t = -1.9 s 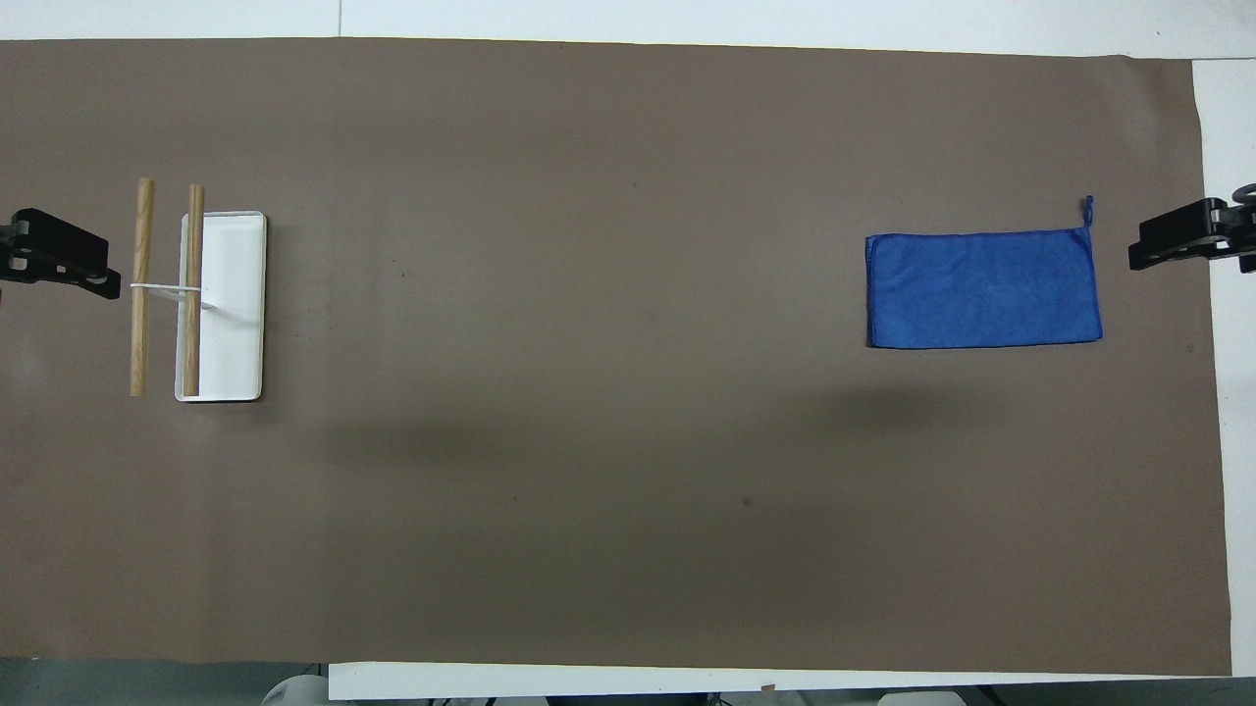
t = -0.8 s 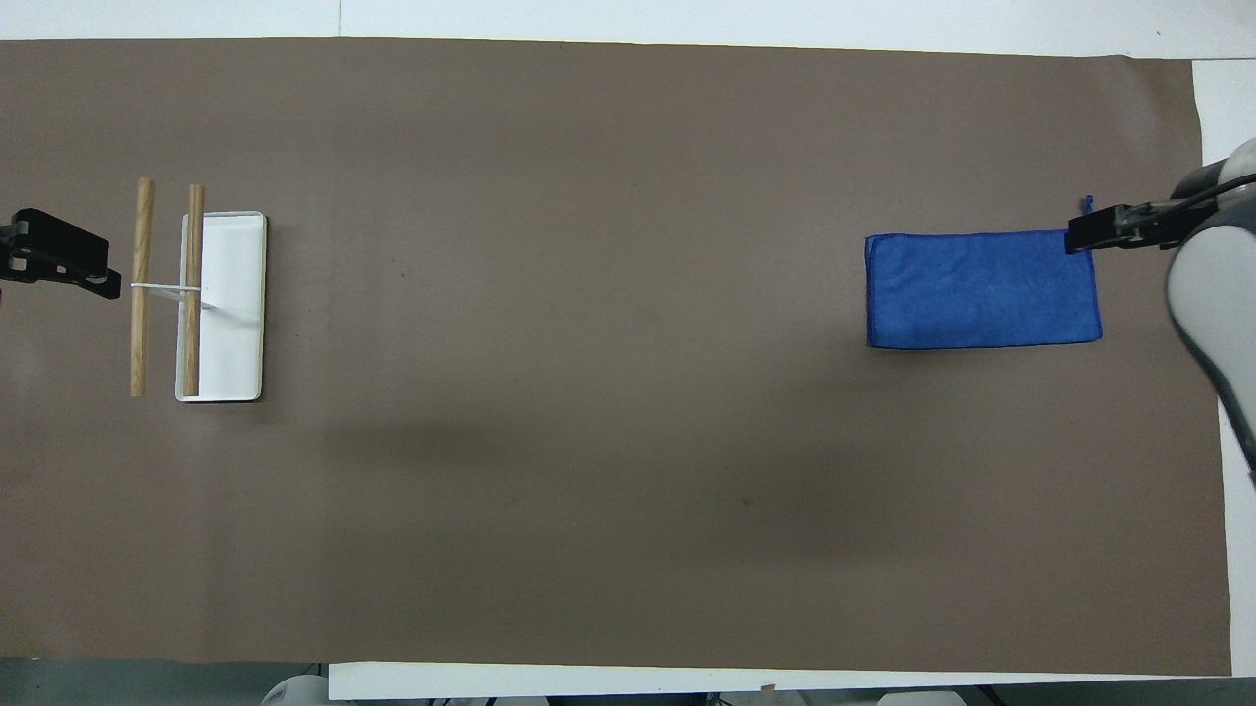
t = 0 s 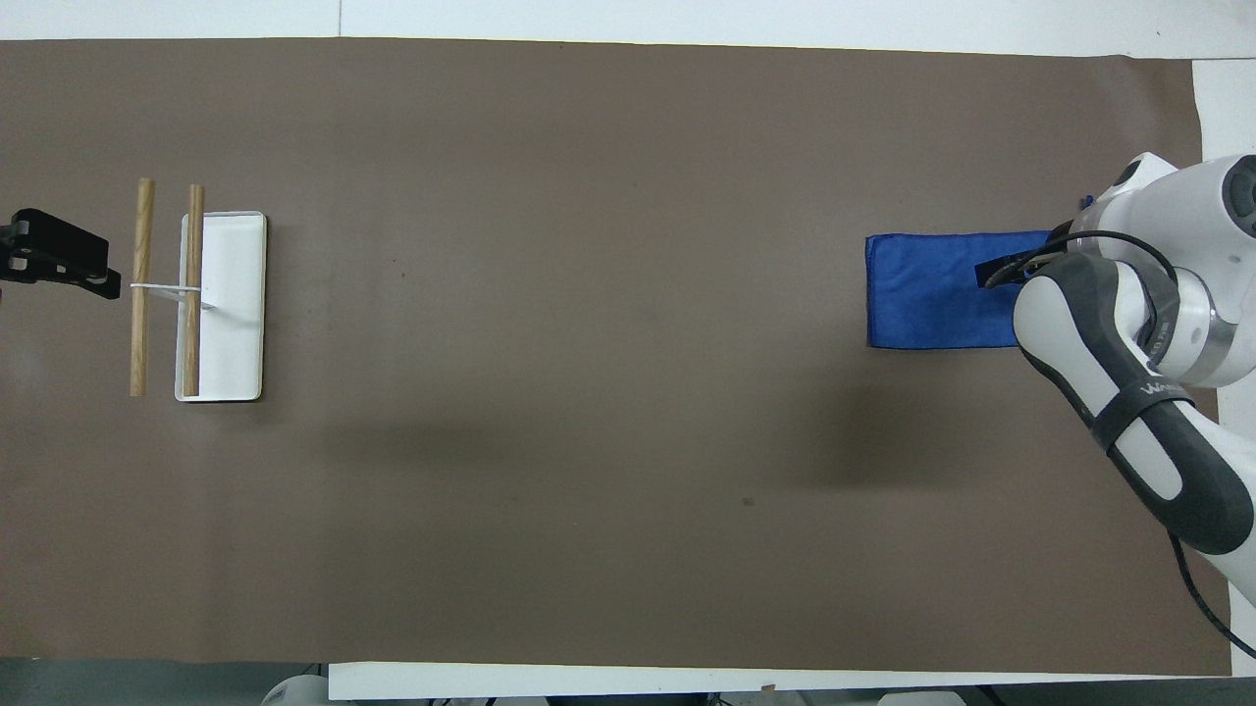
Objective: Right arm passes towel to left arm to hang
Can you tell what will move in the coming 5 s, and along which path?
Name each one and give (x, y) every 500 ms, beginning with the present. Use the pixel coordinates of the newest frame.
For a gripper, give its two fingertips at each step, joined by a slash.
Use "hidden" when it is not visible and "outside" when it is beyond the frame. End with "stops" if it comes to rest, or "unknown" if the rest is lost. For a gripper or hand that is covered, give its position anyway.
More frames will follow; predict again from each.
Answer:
blue towel: (983, 288) (983, 288) (983, 288) (983, 288) (970, 288) (874, 298) (644, 300) (445, 261) (424, 264) (405, 277) (400, 280)
robot's left gripper: (106, 286)/outside (106, 286)/outside (106, 286)/outside (106, 286)/outside (106, 286)/outside (106, 286)/outside (212, 246)/(157, 322) (304, 231)/(316, 320) (335, 220)/(361, 305) (365, 227)/(388, 308) (387, 259)/(390, 268)
robot's right gripper: (1050, 266)/(980, 278) (1035, 280)/(972, 290) (1030, 286)/(971, 296) (1018, 287)/(976, 294) (984, 289)/(981, 289) (893, 283)/(889, 281) (678, 266)/(675, 262) (489, 226)/(487, 220) (462, 225)/(461, 220) (439, 241)/(438, 235) (434, 245)/(433, 239)

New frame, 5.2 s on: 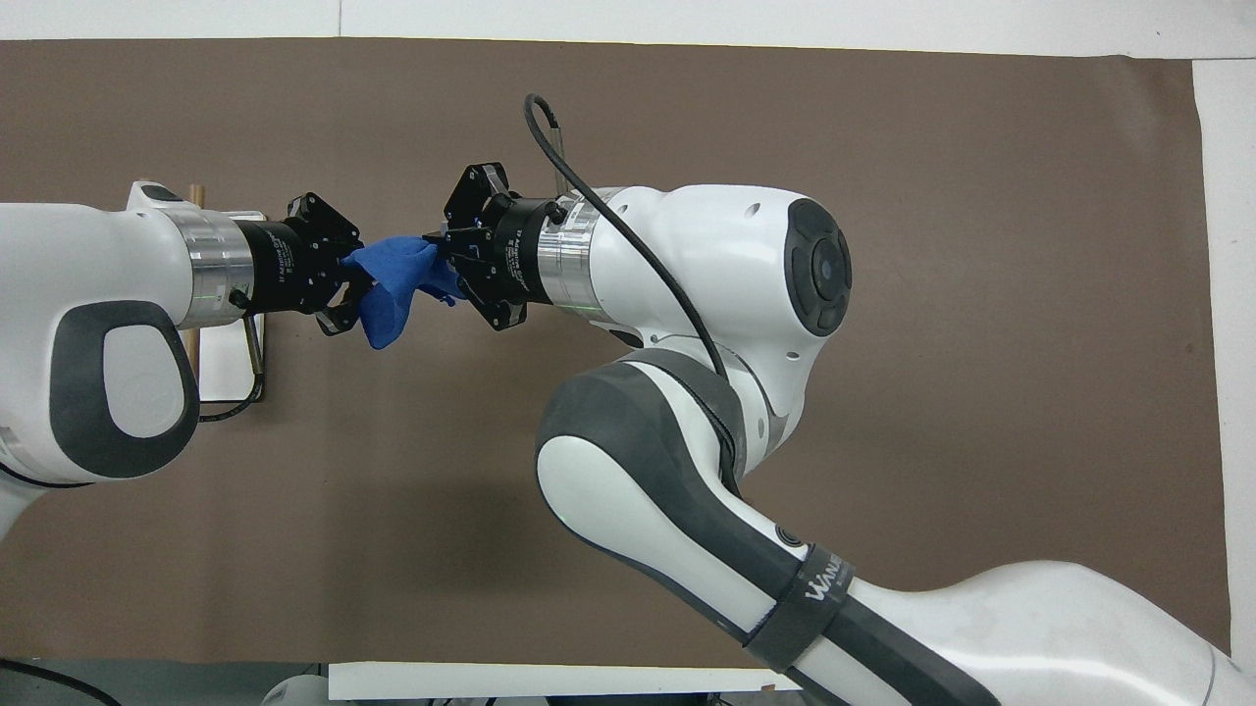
blue towel: (400, 280) (404, 275) (393, 275) (344, 275) (259, 272) (215, 250) (187, 229) (161, 220) (150, 227) (149, 253) (145, 262)
robot's left gripper: (387, 259)/(388, 261) (384, 247)/(385, 249) (379, 239)/(379, 241) (320, 223)/(320, 225) (188, 215)/(188, 217) (135, 187)/(135, 189) (104, 155)/(104, 157) (45, 138)/(44, 140) (24, 160)/(24, 162) (9, 238)/(8, 239) (11, 244)/(5, 253)
robot's right gripper: (434, 245)/(433, 239) (437, 252)/(433, 230) (506, 268)/(465, 182) (785, 264)/(715, 240) (1066, 280)/(980, 282) (1233, 258)/(1131, 253) outside/(1176, 267) stops

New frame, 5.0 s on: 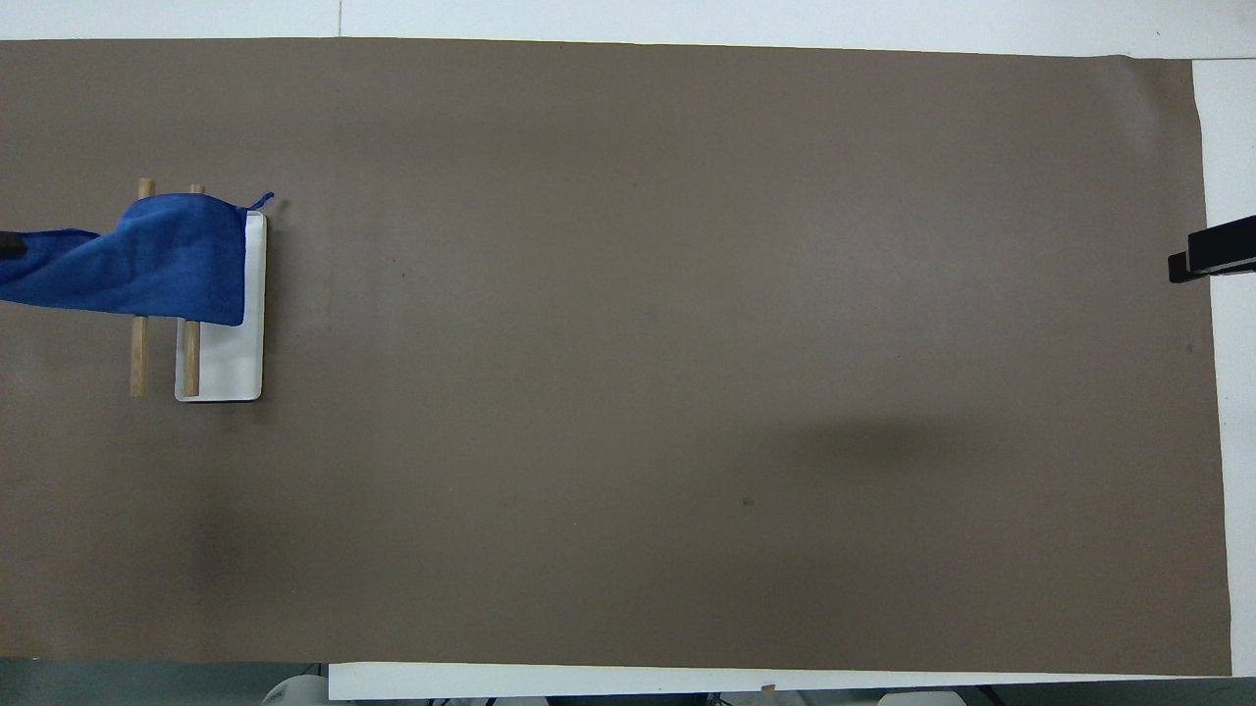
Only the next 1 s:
blue towel: (145, 263) (185, 261) (185, 261)
robot's left gripper: (11, 244)/(3, 255) outside (42, 263)/outside

